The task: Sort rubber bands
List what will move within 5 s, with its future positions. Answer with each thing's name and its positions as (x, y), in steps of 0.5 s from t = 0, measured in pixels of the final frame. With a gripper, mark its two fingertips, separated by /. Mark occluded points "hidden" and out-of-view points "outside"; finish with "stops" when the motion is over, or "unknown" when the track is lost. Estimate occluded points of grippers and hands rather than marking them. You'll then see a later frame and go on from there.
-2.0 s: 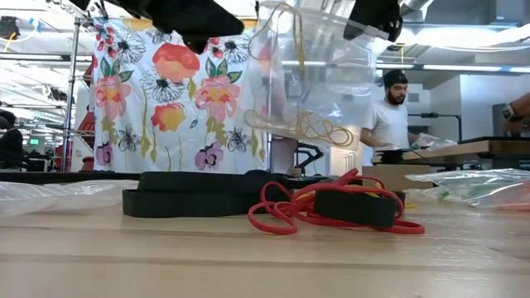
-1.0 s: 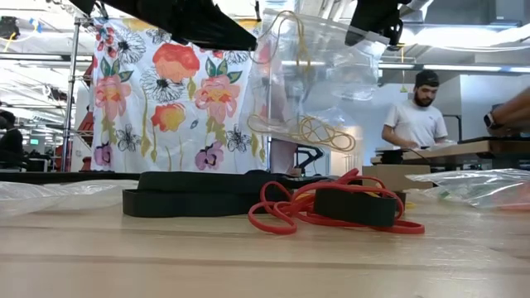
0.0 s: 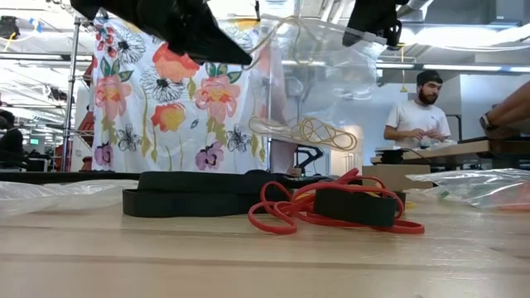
clear zip bag with yellow bands: (316, 84) (323, 96) (313, 124) (283, 121) (281, 120) (286, 115) (310, 90) (329, 78) (351, 85) (357, 85) (342, 85)
yellow rubber band: (280, 48) (282, 55) (267, 48) (268, 63) (269, 79) (278, 136) (297, 125) (333, 109) (365, 112) (370, 112) (342, 114)
robot's left gripper: (251, 62)/(251, 62) (261, 43)/(261, 43) (265, 20)/(265, 20) (272, 22)/(272, 22) (273, 31)/(273, 30) (267, 38)/(269, 33) (243, 64)/(240, 59) (292, 153)/(295, 151) (293, 202)/(297, 203) (280, 215)/(280, 215) (256, 166)/(256, 166)
robot's right gripper: (346, 43)/(346, 43) (355, 52)/(355, 53) (339, 84)/(339, 84) (315, 78)/(316, 78) (314, 77)/(314, 77) (312, 83)/(312, 83) (336, 51)/(337, 51) (345, 36)/(346, 36) (353, 38)/(353, 38) stops

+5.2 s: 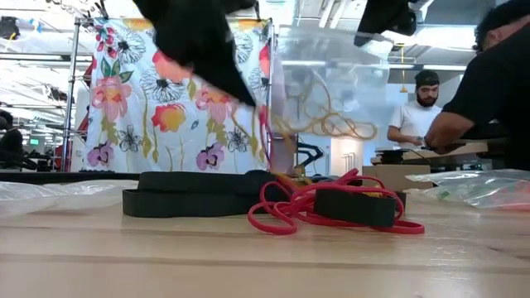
clear zip bag with yellow bands: (331, 84) (329, 107) (328, 125) (327, 124) (328, 124) (328, 123) (330, 123) (330, 121) (314, 123) (278, 126) (242, 116)
yellow rubber band: (323, 116) (319, 138) (316, 155) (316, 154) (316, 153) (317, 154) (318, 154) (317, 153) (302, 153) (266, 156) (221, 152)
yellow rubber band: (257, 137) (256, 143) (256, 147) hidden hidden hidden hidden hidden (220, 97) (247, 7) (226, 8)
red rubber band: (267, 142) (262, 146) (258, 149) (248, 156) hidden hidden hidden hidden hidden hidden hidden
robot's left gripper: (253, 106)/(253, 106) (241, 70)/(241, 70) (242, 118)/(242, 118) (239, 120)/(238, 123) (214, 149)/(212, 153) (206, 180)/(205, 184) (209, 198)/(209, 203) (197, 179)/(197, 179) (218, 32)/(218, 32) outside outside
robot's right gripper: (357, 42)/(357, 43) (350, 82)/(350, 83) (351, 79)/(351, 79) (351, 79)/(351, 79) (352, 79)/(353, 79) (353, 78)/(353, 79) (355, 78)/(355, 78) (357, 78)/(357, 78) (349, 73)/(349, 74) (306, 92)/(307, 93) (277, 77)/(277, 78)

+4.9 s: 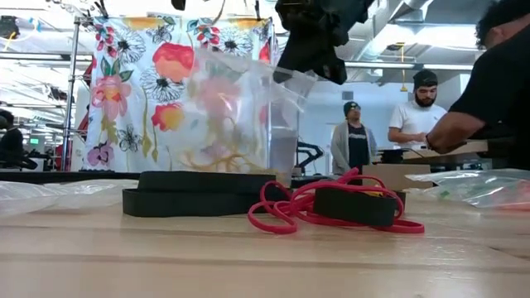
clear zip bag with yellow bands: (242, 116) (245, 115) (246, 115) (245, 114) (244, 114) (246, 116) (251, 122) (252, 124) (254, 125) (251, 122) (247, 118)
yellow rubber band: (220, 152) (224, 150) (225, 149) (224, 148) (223, 147) (226, 149) (237, 154) (238, 155) (239, 157) (235, 153) (232, 150)
yellow rubber band: (225, 7) (228, 14) (236, 15) (244, 14) (244, 16) (244, 19) (244, 29) (244, 37) (247, 42) (247, 50) (247, 59)
robot's left gripper: outside outside outside outside outside outside outside outside outside (246, 1)/(246, 1) (242, 23)/(242, 23)

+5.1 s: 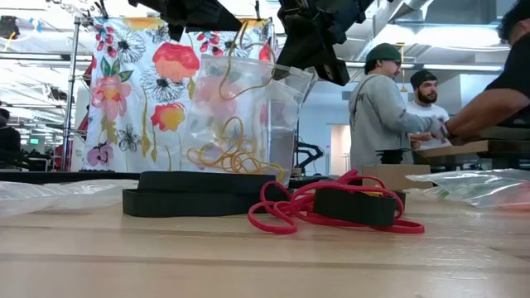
clear zip bag with yellow bands: (247, 118) (250, 120) (247, 115) (249, 110) (255, 108) (252, 104) (259, 87) (243, 59) (250, 64) (279, 79) (290, 88)
yellow rubber band: (231, 149) (235, 151) (232, 145) (237, 143) (248, 144) (242, 140) (266, 124) (248, 96) (251, 103) (283, 127) (293, 137)
yellow rubber band: (247, 60) (249, 80) (245, 81) (246, 77) (249, 74) (247, 70) (251, 57) (240, 29) (245, 30) (263, 41) (276, 48)
robot's left gripper: (241, 27)/(241, 27) (228, 50)/(232, 46) (200, 33)/(201, 29) (192, 31)/(194, 26) (192, 32)/(193, 27) (192, 40)/(193, 35) stops
robot's right gripper: (275, 76)/(275, 77) (278, 79)/(278, 80) (283, 71)/(283, 72) (279, 70)/(280, 70) (274, 65)/(275, 66) (268, 53)/(268, 53) (273, 40)/(273, 41) (275, 4)/(276, 5) (279, 33)/(280, 34) (313, 69)/(313, 70) (315, 52)/(316, 53)

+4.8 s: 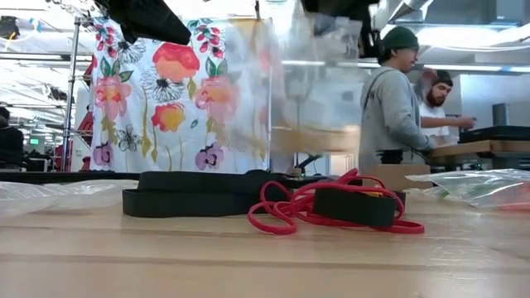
clear zip bag with yellow bands: (293, 83) (285, 96) (281, 91) (277, 85) (273, 81) (270, 78) (265, 74) (268, 76) (277, 89) (280, 101) (281, 101)
yellow rubber band: (300, 135) (283, 140) (281, 136) (278, 132) (275, 128) (269, 126) (265, 122) (267, 123) (276, 135) (279, 144) (282, 144)
yellow rubber band: (273, 43) (279, 55) (277, 51) (276, 47) (274, 43) (273, 44) (269, 35) (264, 26) (267, 35) (269, 45) (272, 50)
robot's left gripper: (190, 42)/(191, 37) (189, 42)/(190, 37) outside (267, 59)/(271, 56) (268, 73)/(268, 70) (273, 59)/(274, 56) outside outside outside (260, 18)/(260, 18) (280, 31)/(280, 31)
robot's right gripper: (315, 44)/(316, 46) (308, 46)/(309, 48) (301, 40)/(302, 42) (298, 32)/(298, 33) (298, 31)/(299, 32) (298, 31)/(299, 33) (301, 25)/(302, 26) (296, 21)/(296, 23) (308, 39)/(308, 40) (304, 58)/(305, 59) (300, 52)/(301, 53)

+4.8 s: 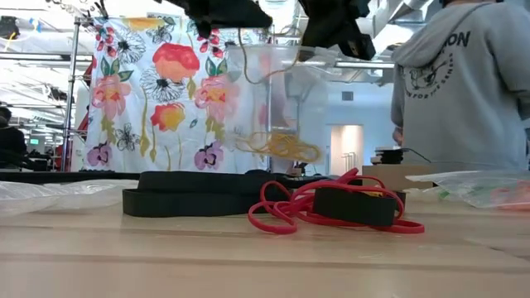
clear zip bag with yellow bands: (280, 103) (282, 98) (296, 93) (305, 90) (291, 90) (276, 92) (265, 91) (286, 95) (327, 103) (312, 82) (283, 55)
yellow rubber band: (280, 144) (285, 145) (312, 135) (331, 126) (309, 133) (288, 139) (265, 137) (284, 136) (337, 137) (321, 120) (288, 99)
yellow rubber band: (270, 50) (275, 51) (273, 59) (267, 69) (262, 70) (256, 75) (248, 81) (269, 89) (308, 100) (294, 86) (265, 66)
robot's left gripper: (271, 25)/(271, 25) (284, 21)/(284, 21) (271, 49)/(271, 49) (264, 69)/(264, 69) (267, 60)/(267, 51) (248, 36)/(243, 20) (230, 33)/(219, 14) outside outside outside (232, 85)/(228, 72)
robot's right gripper: (301, 58)/(301, 59) (305, 47)/(306, 48) (300, 46)/(301, 47) (294, 36)/(294, 37) (293, 40)/(294, 41) (291, 43)/(291, 44) (290, 45)/(291, 46) (295, 51)/(295, 52) (331, 55)/(332, 56) (346, 41)/(346, 42) outside

